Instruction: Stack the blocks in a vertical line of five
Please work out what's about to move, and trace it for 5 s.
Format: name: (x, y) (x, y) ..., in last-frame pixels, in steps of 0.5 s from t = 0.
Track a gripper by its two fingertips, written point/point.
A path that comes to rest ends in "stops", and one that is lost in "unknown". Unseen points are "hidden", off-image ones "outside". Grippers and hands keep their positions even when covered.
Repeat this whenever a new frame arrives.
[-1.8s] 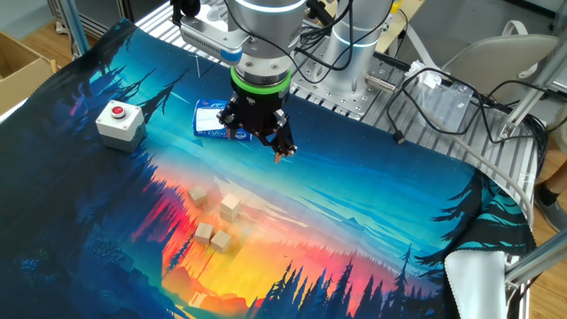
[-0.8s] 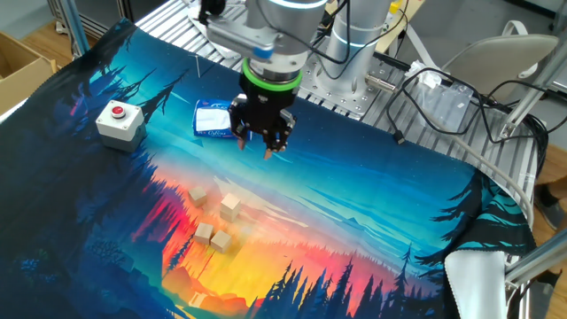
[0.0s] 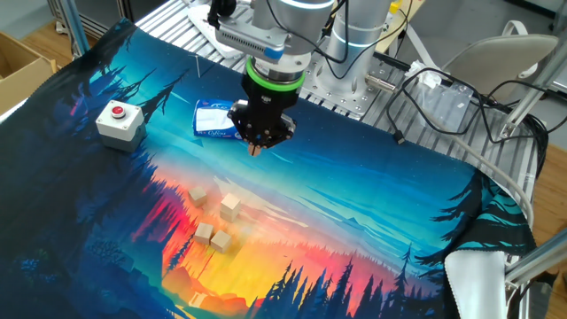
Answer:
gripper: (254, 152)/(254, 152) (249, 153)/(249, 153) (241, 155)/(241, 155) (230, 159)/(230, 159) (217, 166)/(217, 166) (205, 172)/(205, 172) (197, 180)/(197, 180) (194, 186)/(194, 186) (188, 190)/(188, 190) stops

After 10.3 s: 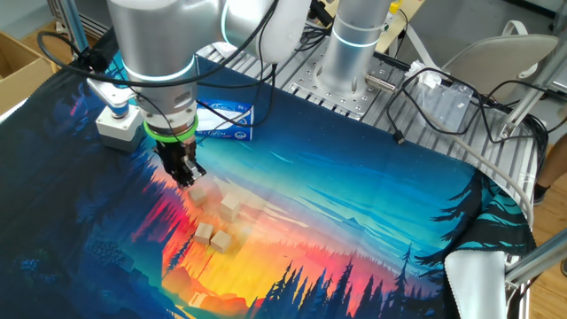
pale wooden cube: (230, 205) (230, 205) (230, 205) (230, 205) (230, 205) (230, 205) (230, 205) (230, 205) (246, 213) (271, 226) (277, 231)
tan wooden cube: (229, 213) (229, 213) (229, 213) (229, 213) (229, 213) (229, 213) (229, 213) (229, 213) (233, 213) (238, 214) (241, 216)
gripper: (184, 188)/(184, 188) (185, 186)/(185, 186) (184, 187)/(184, 187) (186, 190)/(182, 185) (188, 192)/(180, 182) (188, 192)/(180, 182) (188, 192)/(180, 182) (188, 192)/(180, 182) (199, 198)/(189, 186) (230, 204)/(217, 184) (217, 200)/(202, 181)

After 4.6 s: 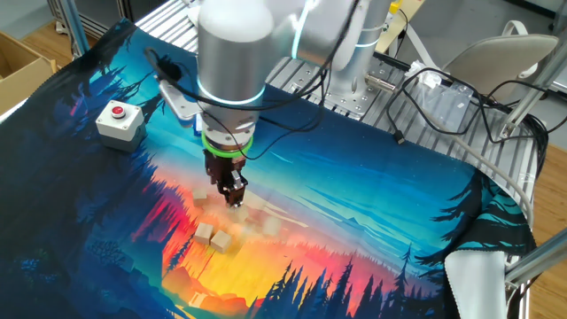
tan wooden cube: (200, 198) (200, 198) (200, 198) (200, 198) (200, 198) (200, 198) (200, 198) (200, 197) (200, 195) (202, 194) (215, 195)
pale wooden cube: (271, 226) (278, 232) stops
gripper: (230, 204)/(217, 184) (217, 200)/(202, 181) (212, 199)/(197, 180) (210, 200)/(198, 181) (208, 204)/(197, 184) (207, 204)/(198, 184) (205, 202)/(199, 189) (205, 201)/(199, 188) (204, 199)/(200, 189) (206, 195)/(200, 186) (220, 195)/(213, 186)

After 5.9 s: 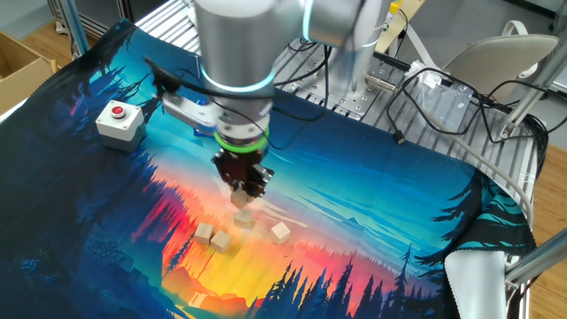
tan wooden cube: (239, 198) (242, 203) (245, 209) stops
gripper: (250, 198)/(239, 192) (255, 206)/(242, 202) (253, 211)/(240, 206) (250, 212)/(238, 208) (250, 212)/(237, 208) (251, 212)/(239, 208) (252, 211)/(240, 207) (252, 212)/(240, 207) (257, 216)/(234, 205) (263, 209)/(225, 191) (263, 190)/(221, 167)

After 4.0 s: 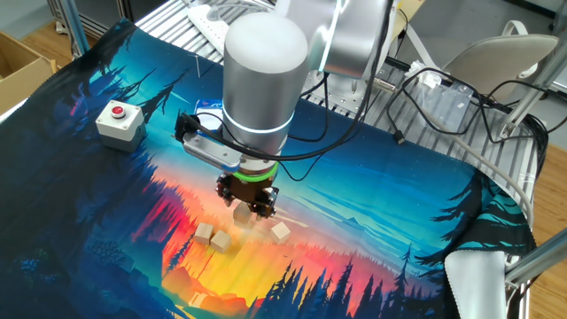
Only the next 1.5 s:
gripper: (256, 216)/(235, 206) (263, 211)/(225, 193) (263, 194)/(221, 171) (259, 175)/(218, 150)

